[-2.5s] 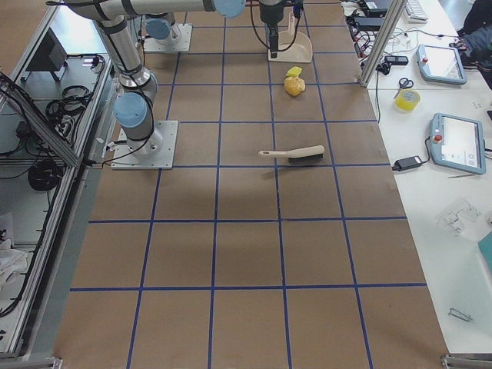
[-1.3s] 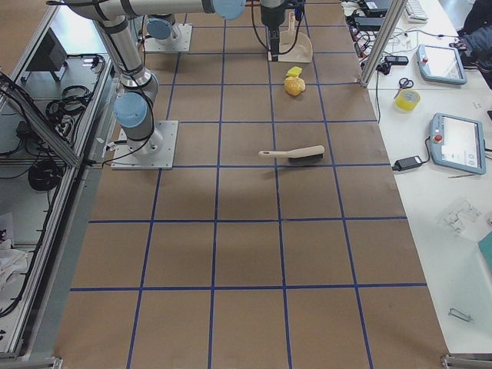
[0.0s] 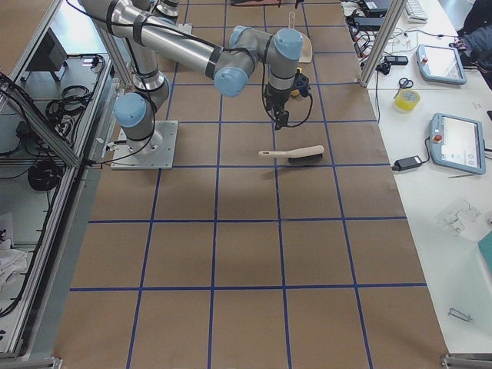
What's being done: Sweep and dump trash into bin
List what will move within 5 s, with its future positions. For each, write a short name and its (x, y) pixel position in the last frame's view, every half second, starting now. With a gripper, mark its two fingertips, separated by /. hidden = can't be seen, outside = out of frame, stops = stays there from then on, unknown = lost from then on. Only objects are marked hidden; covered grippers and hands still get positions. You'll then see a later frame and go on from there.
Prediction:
beige hand brush: (296, 155) (296, 155) (296, 155) (297, 153) (299, 148) (297, 128) (292, 108) (286, 95) (282, 89) (283, 84) (286, 75)
yellow sponge piece: (294, 72) (294, 72) (294, 72) (294, 72) (294, 72) hidden (294, 72) (294, 72) (293, 71) (294, 67) (296, 58)
yellow-orange toy potato: (294, 87) (294, 87) (294, 87) (294, 87) hidden (294, 87) (294, 87) (294, 86) (292, 83) (291, 79) (291, 71)
tan bread piece: hidden hidden hidden (298, 83) hidden (298, 83) (298, 83) (298, 83) (298, 81) (298, 77) (298, 69)
robot's left gripper: (297, 14)/(281, 13) (300, 20)/(284, 19) (297, 24)/(282, 22) (296, 25)/(282, 23) (292, 25)/(286, 25) stops
robot's right gripper: (267, 122)/(275, 140) (267, 139)/(275, 157) (265, 147)/(271, 164) (264, 153)/(267, 161) (267, 151)/(268, 156) (266, 123)/(266, 128) (260, 100)/(260, 104) (256, 83)/(255, 86) (256, 82)/(255, 84) (256, 76)/(255, 79) (260, 69)/(259, 72)

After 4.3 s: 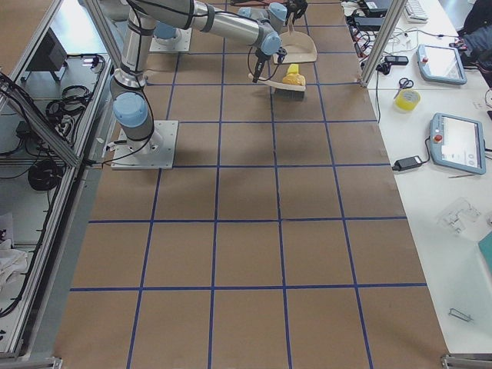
beige hand brush: (281, 87) (285, 78) (288, 68) (291, 54) (291, 46) (288, 42) (295, 42) (299, 56) (298, 105) (297, 142) (298, 153)
beige dustpan: (294, 45) (294, 45) (294, 45) (294, 45) (294, 45) (294, 45) (296, 41) (293, 32) (281, 13) (272, 0) hidden
yellow sponge piece: (293, 69) (295, 61) (296, 53) (294, 44) hidden hidden hidden (294, 32) hidden hidden hidden
yellow-orange toy potato: (291, 81) (291, 73) (293, 65) (298, 56) (301, 53) (303, 53) (303, 44) (303, 37) hidden hidden hidden
tan bread piece: (298, 79) (298, 71) (300, 64) (306, 59) (308, 57) (308, 57) hidden hidden hidden hidden hidden
robot's left gripper: (291, 26)/(286, 26) (292, 26)/(286, 26) (292, 26)/(286, 26) (292, 26)/(286, 26) (292, 27)/(286, 26) (292, 26)/(286, 26) (293, 25)/(287, 25) (293, 13)/(287, 13) outside outside outside
robot's right gripper: (255, 78)/(254, 81) (258, 73)/(257, 76) (262, 63)/(262, 66) (263, 51)/(262, 54) (261, 43)/(261, 46) (259, 39)/(258, 42) (264, 39)/(264, 42) (268, 54)/(268, 58) (263, 105)/(263, 110) (265, 144)/(265, 149) (266, 152)/(266, 157)

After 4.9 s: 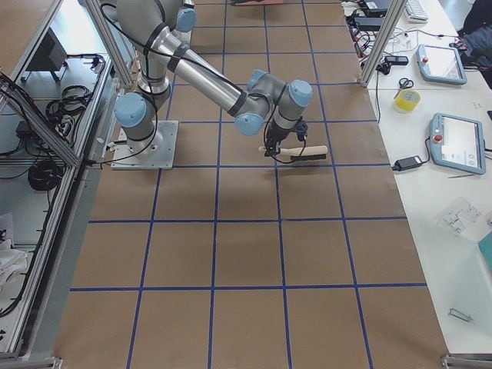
robot's right gripper: (266, 151)/(267, 156) (265, 152)/(266, 158) (265, 153)/(265, 158) (265, 152)/(265, 159) (267, 148)/(268, 158) (272, 116)/(273, 131) (270, 80)/(270, 99) (269, 53)/(268, 70) (263, 36)/(262, 52) (267, 29)/(265, 46) (272, 37)/(270, 53)

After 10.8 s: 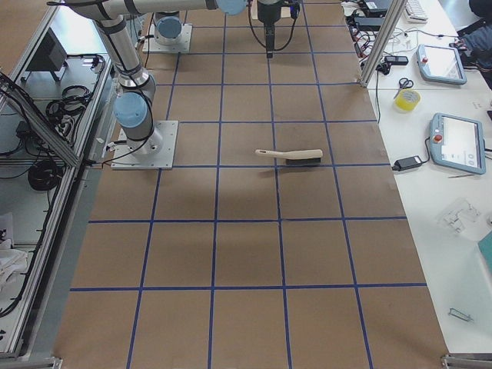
beige dustpan: (272, 6) (279, 19) (287, 32) (290, 40) (289, 42) stops
robot's left gripper: outside (287, 7)/(281, 7) (290, 19)/(285, 19) (291, 21)/(285, 21) (291, 23)/(285, 23) (291, 24)/(285, 24) (291, 26)/(286, 25) (297, 23)/(284, 22) (297, 9)/(284, 9) outside outside

